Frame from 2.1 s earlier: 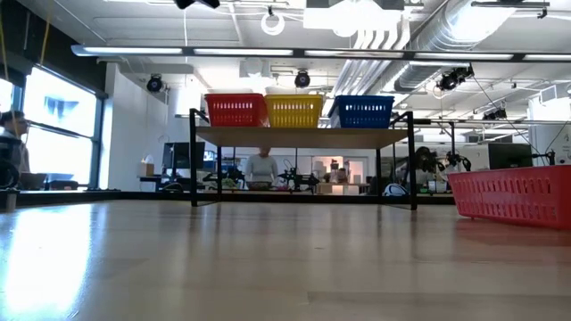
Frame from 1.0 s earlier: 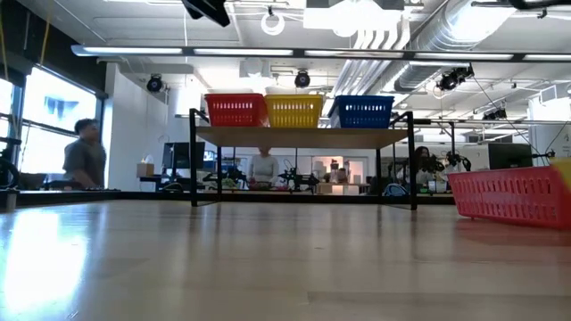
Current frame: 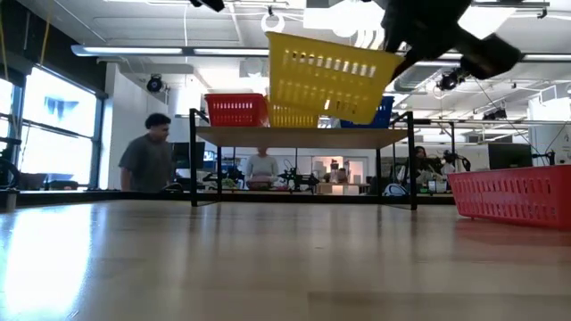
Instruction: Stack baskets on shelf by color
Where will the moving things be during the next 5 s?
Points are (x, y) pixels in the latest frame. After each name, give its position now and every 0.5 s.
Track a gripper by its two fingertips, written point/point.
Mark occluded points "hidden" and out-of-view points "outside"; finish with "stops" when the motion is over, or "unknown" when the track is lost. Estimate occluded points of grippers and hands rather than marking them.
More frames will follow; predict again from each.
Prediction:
yellow plastic basket: (332, 78) (306, 80) (294, 74) (288, 76) (288, 79) (289, 78) (288, 66) (283, 38) (291, 29) (288, 54) (294, 76)
robot's left gripper: (220, 10)/outside outside (253, 14)/(238, 7) (265, 65)/(251, 67) (259, 71)/(258, 71) (258, 70)/(258, 71) (246, 48)/(246, 48) (251, 19)/(250, 19) (274, 17)/(274, 17) (276, 45)/(276, 45) (283, 68)/(283, 68)
robot's right gripper: (371, 90)/(371, 90) (350, 90)/(350, 90) (333, 82)/(333, 82) (330, 78)/(330, 78) (331, 75)/(331, 75) (327, 71)/(341, 84) (330, 66)/(348, 84) (343, 29)/(357, 48) (353, 7)/(365, 25) (359, 9)/(371, 24) (357, 16)/(369, 31)

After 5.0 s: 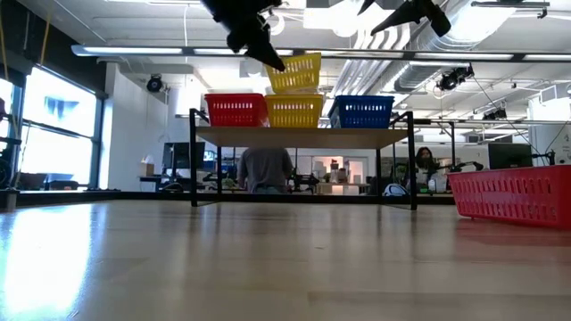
yellow plastic basket: (294, 76) (295, 88) (295, 91) (296, 90) (296, 103) stops
robot's left gripper: (283, 68)/(283, 68) (284, 82)/(284, 82) (284, 83)/(284, 83) (286, 81)/(286, 82) (286, 81)/(286, 82) (286, 63)/(286, 65) (241, 31)/(241, 27) (187, 36)/(185, 24) (126, 53)/(128, 37) (23, 73)/(28, 59) outside
robot's right gripper: (357, 16)/(369, 31) (357, 17)/(369, 31) (357, 17)/(369, 31) (357, 18)/(369, 32) (357, 18)/(369, 32) (357, 18)/(369, 32) (355, 20)/(367, 35) (358, 25)/(370, 41) (371, 34)/(383, 50) (375, 29)/(384, 47) (379, 31)/(387, 48)

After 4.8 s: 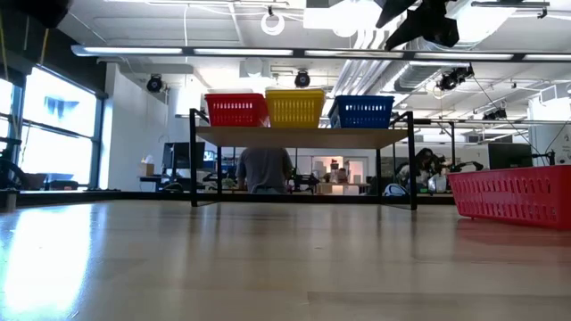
blue plastic basket: hidden hidden hidden (4, 174) (67, 159) (154, 136) (213, 116) (259, 98) (250, 99) (248, 103) (256, 106)
robot's left gripper: outside outside outside outside (2, 155)/(3, 155) (187, 132)/(188, 132) (242, 99)/(243, 99) (243, 98)/(244, 97) (231, 98)/(231, 98) (231, 99)/(231, 99) (240, 93)/(241, 93)
robot's right gripper: (377, 29)/(385, 46) (382, 35)/(390, 51) (383, 35)/(391, 52) (383, 35)/(391, 52) (383, 19)/(386, 39) outside outside (296, 7)/(292, 25) (281, 18)/(275, 32) (263, 71)/(259, 79) (278, 97)/(278, 100)

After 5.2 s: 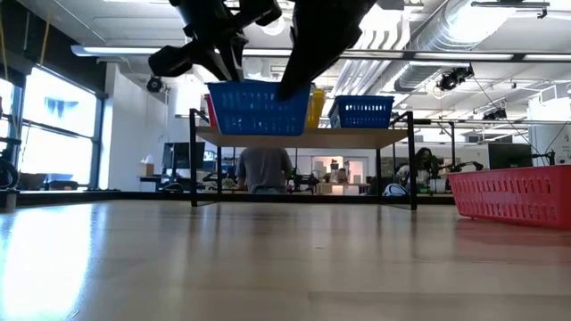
blue plastic basket: (260, 108) (283, 137) (315, 142) (341, 102) (355, 62) (367, 36) (372, 34) (366, 71) (360, 102) (362, 108) (362, 110)
robot's left gripper: (241, 93)/(242, 93) (240, 92)/(248, 87) (238, 95)/(246, 85) (235, 55)/(237, 45) (230, 32)/(231, 25) (234, 42)/(236, 36) (237, 48)/(242, 42) stops
robot's right gripper: (279, 100)/(279, 100) (293, 109)/(293, 109) (328, 111)/(328, 111) (351, 57)/(351, 57) outside outside (385, 24)/(385, 24) (379, 71)/(379, 71) (375, 90)/(375, 90) (375, 89)/(375, 88) (382, 59)/(385, 61)

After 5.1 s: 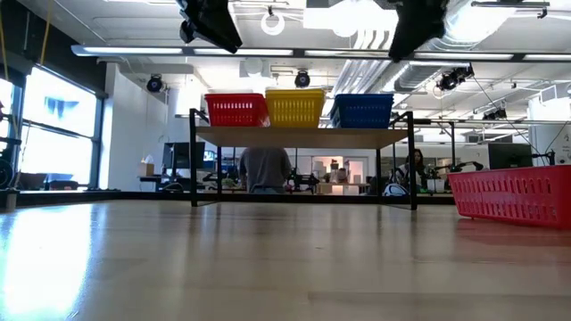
red plastic basket: (521, 195) (521, 195) (521, 195) (521, 195) (521, 195) (517, 195) (503, 193) (407, 143) (339, 121) (291, 96) (280, 96)
robot's left gripper: (236, 51)/(240, 46) (239, 46)/(241, 39) (241, 39)/(242, 31) (241, 31)/(242, 22) (249, 5)/outside outside outside outside (258, 27)/(253, 19) (260, 51)/(253, 47) (254, 82)/(246, 84)
robot's right gripper: (389, 57)/(393, 61) (437, 73)/(447, 80) (520, 127)/(537, 128) (567, 165)/outside outside (567, 183)/outside (544, 188)/(545, 188) (430, 132)/(430, 132) (368, 118)/(368, 118) (328, 101)/(328, 101) (313, 90)/(313, 90)

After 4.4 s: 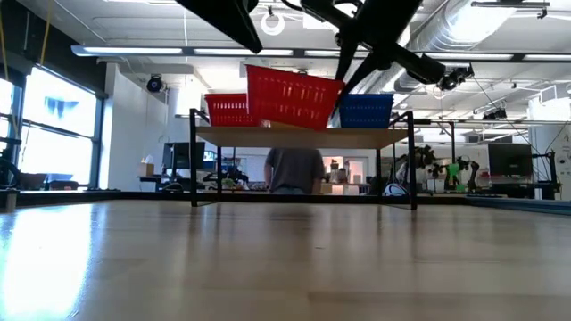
red plastic basket: (294, 96) (282, 96) (271, 95) (269, 98) (257, 65) (241, 51) (237, 65) (239, 81) (239, 91) (239, 92) (236, 103)
robot's left gripper: (259, 49)/(253, 44) (256, 73)/(249, 74) (245, 97)/(244, 98) (236, 101)/(236, 101) (233, 65)/(233, 65) (221, 40)/(221, 40) (217, 67)/(217, 67) (223, 84)/(223, 84) stops
robot's right gripper: (331, 103)/(331, 103) (316, 93)/(316, 93) (306, 85)/(306, 85) (306, 79)/(319, 90) (318, 30)/(331, 44) (333, 1)/(344, 15) (335, 9)/(346, 21) (333, 19)/(343, 31) (333, 20)/(343, 31) (333, 21)/(343, 32) (335, 34)/(345, 44)

